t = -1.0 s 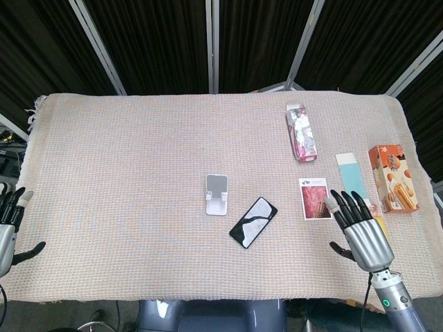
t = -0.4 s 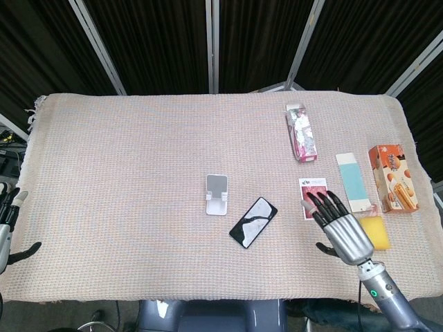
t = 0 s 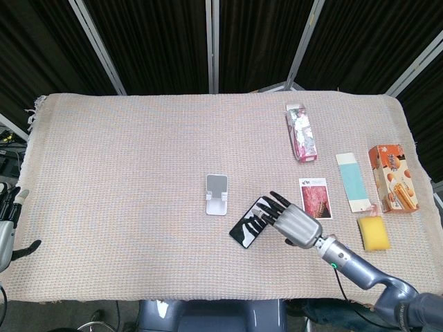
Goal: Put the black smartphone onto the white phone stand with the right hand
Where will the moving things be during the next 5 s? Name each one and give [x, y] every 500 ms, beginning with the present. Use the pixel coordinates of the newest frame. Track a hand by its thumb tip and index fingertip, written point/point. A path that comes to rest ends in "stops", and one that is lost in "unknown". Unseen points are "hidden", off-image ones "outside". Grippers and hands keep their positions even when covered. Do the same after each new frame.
black smartphone: [253, 223] [253, 223] [253, 223] [255, 225] [257, 225] [247, 208] [230, 185] [223, 178] [221, 181] stops
right robot hand: [286, 241]/[253, 210] [266, 232]/[239, 219] [265, 230]/[241, 217] [265, 231]/[242, 219] [266, 230]/[243, 220] [258, 213]/[231, 208] [244, 185]/[213, 187] [238, 173]/[209, 174] [236, 175]/[207, 175] [233, 176]/[206, 176] [235, 177]/[195, 181]

